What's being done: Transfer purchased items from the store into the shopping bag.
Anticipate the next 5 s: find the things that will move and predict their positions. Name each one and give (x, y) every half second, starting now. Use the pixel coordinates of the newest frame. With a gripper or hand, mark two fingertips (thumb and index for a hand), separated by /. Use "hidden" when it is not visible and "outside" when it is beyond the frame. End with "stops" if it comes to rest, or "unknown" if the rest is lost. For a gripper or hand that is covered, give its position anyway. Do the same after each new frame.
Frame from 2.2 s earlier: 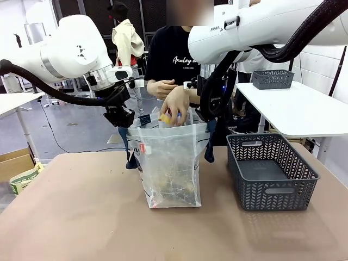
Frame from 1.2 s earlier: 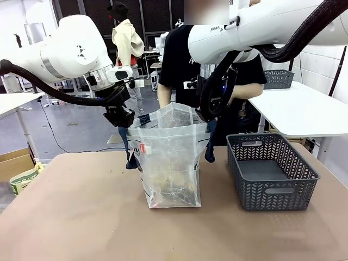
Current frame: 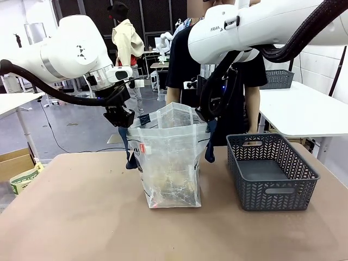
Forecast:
translucent shopping bag with blue handles: (169, 157) (169, 157) (169, 157) (169, 157) (168, 156) (166, 157) (167, 161) (168, 162) stops
dark gray plastic basket: (270, 172) (270, 172) (273, 165) (277, 143) (282, 115) (292, 99) (309, 97) (318, 99) stops
hand on the left: outside outside outside outside (256, 92)/(263, 105) (271, 92)/(278, 101) (295, 91)/(303, 99) (307, 92)/(315, 100) (310, 95)/(317, 102) (298, 103)/(300, 108) (246, 137)/(242, 142)
hand on the right: (246, 139)/(251, 147) (240, 135)/(249, 143) (246, 129)/(254, 138) (252, 114)/(257, 123) (254, 96)/(258, 102) (264, 87)/(267, 93) (281, 88)/(284, 98) (289, 91)/(292, 104) (289, 92)/(291, 104) (283, 87)/(279, 95) outside
robot's left gripper: (129, 138)/(129, 138) (129, 138)/(129, 138) (129, 138)/(129, 138) (129, 138)/(129, 138) (130, 137)/(129, 137) (131, 132)/(131, 132) (146, 134)/(146, 134) (146, 134)/(146, 134) (151, 134)/(151, 134) (152, 134)/(151, 135) (156, 134)/(155, 134)
robot's right gripper: (210, 133)/(210, 133) (210, 133)/(210, 133) (210, 133)/(210, 133) (210, 133)/(210, 133) (209, 132)/(209, 133) (200, 132)/(200, 132) (194, 133)/(193, 133) (194, 132)/(193, 132) (182, 131)/(181, 131) stops

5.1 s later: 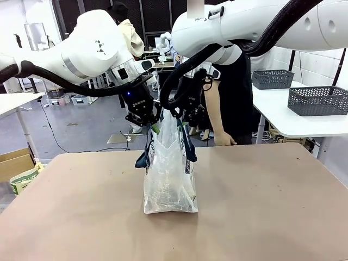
dark gray plastic basket: (273, 79) (273, 79) (273, 79) (280, 82) (290, 86) (299, 89) stops
hand on the left: (236, 144)/(231, 149) (239, 144)/(234, 150) (242, 143)/(238, 149) (241, 143)/(237, 148) (241, 142)/(237, 148) (240, 142)/(236, 148) (237, 143)/(233, 148) (236, 143)/(232, 149) (238, 144)/(234, 149) (240, 144)/(236, 150) (235, 144)/(230, 150)
hand on the right: outside outside (268, 71)/(270, 76) (275, 75)/(275, 80) (285, 80)/(283, 85) (294, 83)/(291, 89) (290, 76)/(288, 81) outside outside outside outside
robot's left gripper: (158, 134)/(158, 134) (166, 135)/(166, 135) (168, 135)/(166, 136) (175, 126)/(161, 131) (179, 122)/(161, 130) (182, 129)/(164, 136) (177, 133)/(170, 136) (171, 136)/(171, 136) stops
robot's right gripper: (179, 131)/(179, 131) (174, 132)/(174, 131) (173, 131)/(173, 131) stops

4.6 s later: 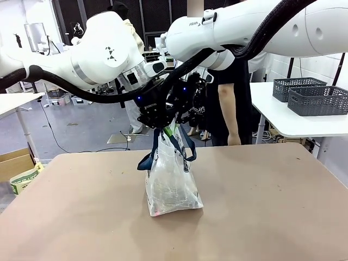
translucent shopping bag with blue handles: (172, 168) (172, 168) (172, 168) (172, 167) (172, 167) (173, 166) (174, 164) (174, 164) (174, 164) (174, 164) (166, 163)
hand on the left: (240, 144)/(237, 150) (233, 144)/(229, 150) (223, 137)/(221, 144) (213, 131)/(213, 137) (206, 126)/(207, 133) (206, 127)/(207, 134) stops
robot's right gripper: (171, 133)/(171, 133) (171, 133)/(171, 133) (172, 132)/(167, 130) (174, 135)/(170, 131) (179, 130)/(175, 127) (184, 126)/(179, 123) (192, 125)/(182, 116) (226, 128)/(204, 117) (248, 99)/(227, 101) (246, 95)/(226, 97) (246, 95)/(226, 97)

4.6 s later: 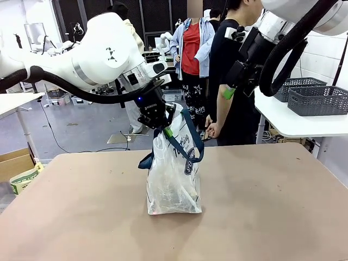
translucent shopping bag with blue handles: (174, 164) (164, 163) (155, 162) (139, 155) (114, 143) (86, 141) (60, 147) (48, 153) (49, 155) (50, 155) (45, 154)
robot's left gripper: (171, 136)/(170, 137) (161, 138)/(160, 138) (149, 134)/(148, 134) (135, 123)/(135, 123) (108, 108)/(107, 107) (83, 106)/(82, 106) (51, 116)/(50, 116) (40, 122)/(39, 122) (42, 127)/(41, 126) (41, 125)/(40, 125) (33, 125)/(32, 125)

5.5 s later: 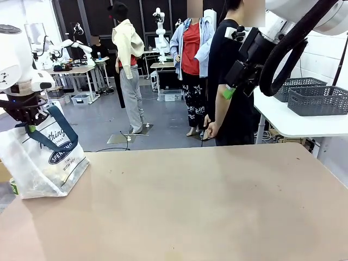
robot's left gripper: (31, 131)/(31, 130) (32, 131)/(31, 131) (33, 131)/(30, 131) (39, 132)/(24, 128) (41, 120)/(15, 113) (50, 107)/(25, 102) (64, 95)/(50, 93) (69, 94)/(63, 92) (68, 97)/(63, 94) (69, 101)/(68, 96) (66, 113)/(68, 106)

